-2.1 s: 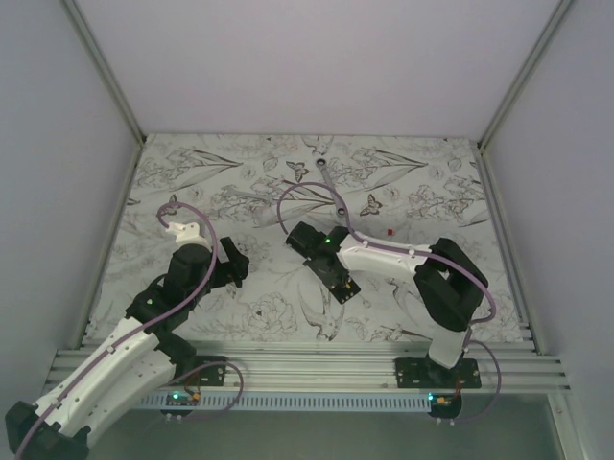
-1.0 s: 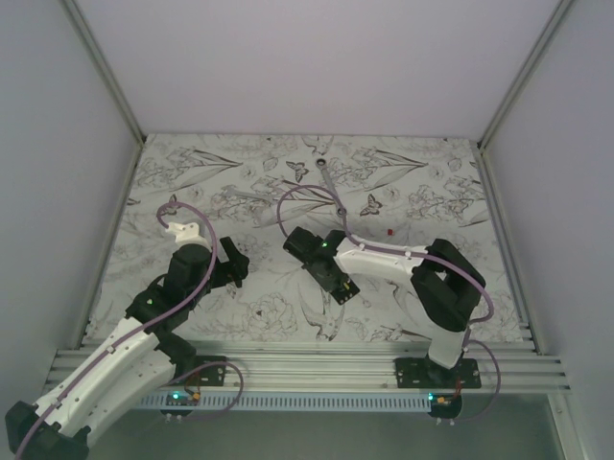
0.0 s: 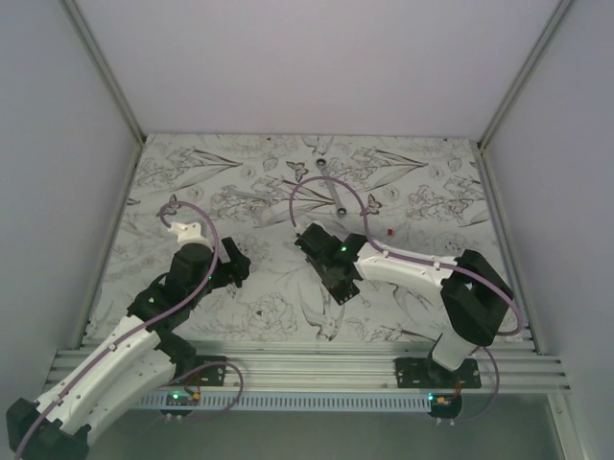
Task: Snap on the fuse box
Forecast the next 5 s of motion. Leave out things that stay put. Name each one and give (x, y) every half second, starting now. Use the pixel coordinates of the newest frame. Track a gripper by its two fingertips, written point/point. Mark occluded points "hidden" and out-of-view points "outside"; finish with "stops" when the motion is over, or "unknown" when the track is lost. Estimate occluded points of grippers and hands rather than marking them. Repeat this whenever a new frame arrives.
robot's right gripper: (331, 280)/(336, 276) (332, 281)/(335, 279) (334, 279)/(335, 279) (338, 276)/(339, 276) (335, 277)/(341, 274) (338, 280)/(343, 277) (339, 279)/(343, 277) (338, 275)/(338, 275) (337, 274)/(337, 274) (339, 270)/(339, 270) (338, 276)/(342, 273)

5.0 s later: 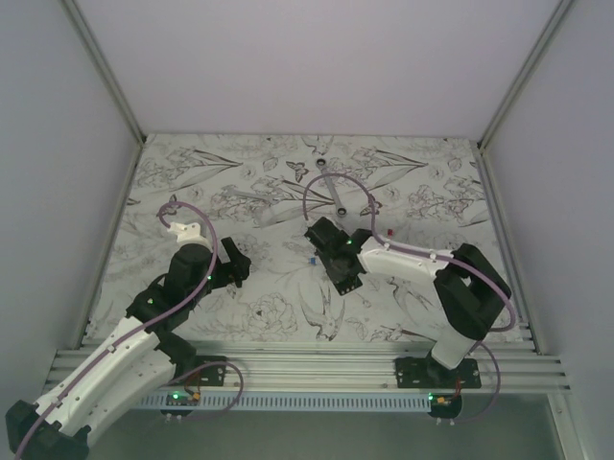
robot's right gripper: (338, 276)/(342, 274) (337, 272)/(343, 269) (336, 271)/(340, 269) (338, 269)/(338, 269) (338, 268)/(338, 268) (333, 274)/(347, 266) (374, 226)/(395, 222) (379, 220)/(398, 219) (378, 230)/(393, 229) (382, 236)/(396, 235) (384, 233)/(394, 232)

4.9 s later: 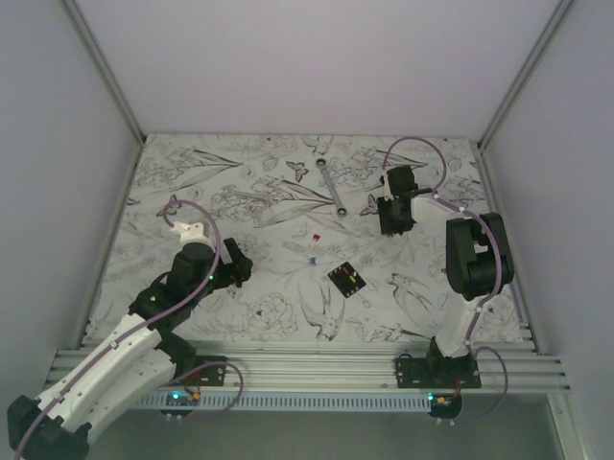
red blade fuse: (390, 233) (389, 233) (389, 233) (390, 240) (390, 250) hidden hidden (390, 250) stops
robot's left gripper: (218, 268)/(250, 261) (218, 268)/(250, 261) (219, 268)/(250, 261) (238, 267)/(267, 262) (249, 260)/(279, 258) (240, 259)/(271, 259) (238, 259)/(269, 259) stops
robot's right gripper: (384, 234)/(394, 232) (385, 233)/(393, 231) (386, 232)/(391, 231) (387, 236)/(390, 236) (382, 238)/(394, 235) (378, 245)/(392, 242) (380, 256)/(394, 254) (383, 255)/(396, 252) (384, 248)/(395, 242) (385, 252)/(395, 247) (386, 252)/(392, 248)

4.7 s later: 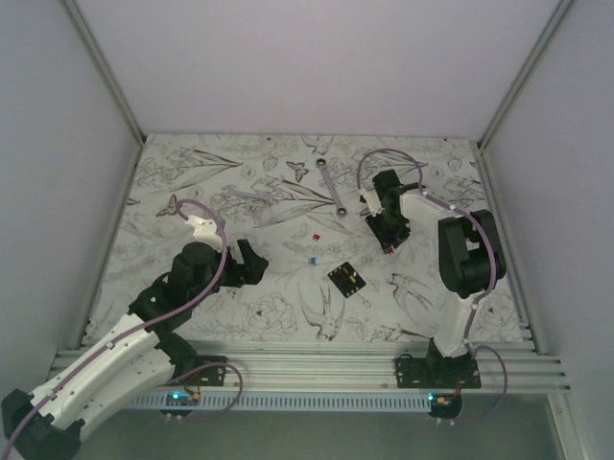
red blade fuse: (390, 250) (390, 250) (380, 242) hidden hidden hidden hidden (324, 230) (324, 243) (328, 255) (331, 262)
robot's left gripper: (236, 260)/(266, 260) (236, 260)/(266, 260) (251, 264)/(280, 265) (290, 252)/(315, 257) (320, 232)/(337, 239) (330, 232)/(339, 236) (334, 232)/(336, 234) (332, 235)/(333, 235) (321, 247)/(322, 248) (329, 266)/(330, 267) (333, 271)/(333, 272)
robot's right gripper: (385, 252)/(394, 247) (387, 251)/(392, 248) (378, 240)/(383, 239) (358, 231)/(363, 232) (341, 222)/(345, 223) (335, 223)/(339, 224) (333, 225)/(337, 226) (333, 227)/(341, 228) (338, 246)/(348, 232) (333, 264)/(337, 247) (330, 267)/(331, 257)

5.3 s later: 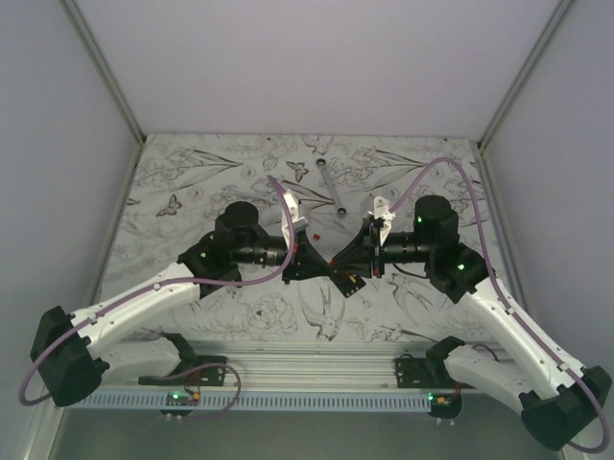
robot's left gripper: (333, 271)/(333, 272) (331, 268)/(332, 274) (288, 254)/(303, 267) (251, 252)/(281, 259) stops
robot's right gripper: (332, 266)/(332, 260) (333, 262)/(333, 262) (340, 265)/(340, 265) (351, 280)/(351, 280) (350, 280)/(350, 280) (350, 281)/(350, 281) (349, 280)/(349, 280) (345, 283)/(345, 283) (340, 287)/(340, 286) (337, 290)/(341, 288) (335, 284)/(341, 281)

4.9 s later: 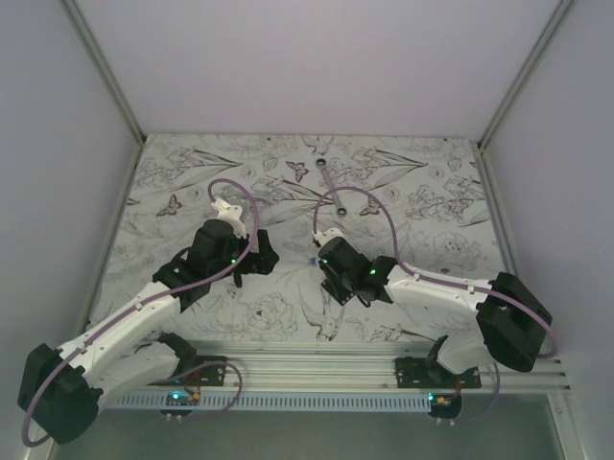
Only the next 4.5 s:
robot's right gripper: (334, 284)/(341, 280) (340, 288)/(344, 285) (340, 289)/(340, 289) (341, 289)/(341, 289) (336, 281)/(336, 281) (344, 287)/(346, 286) (343, 287)/(350, 284) (347, 288)/(350, 286) stops

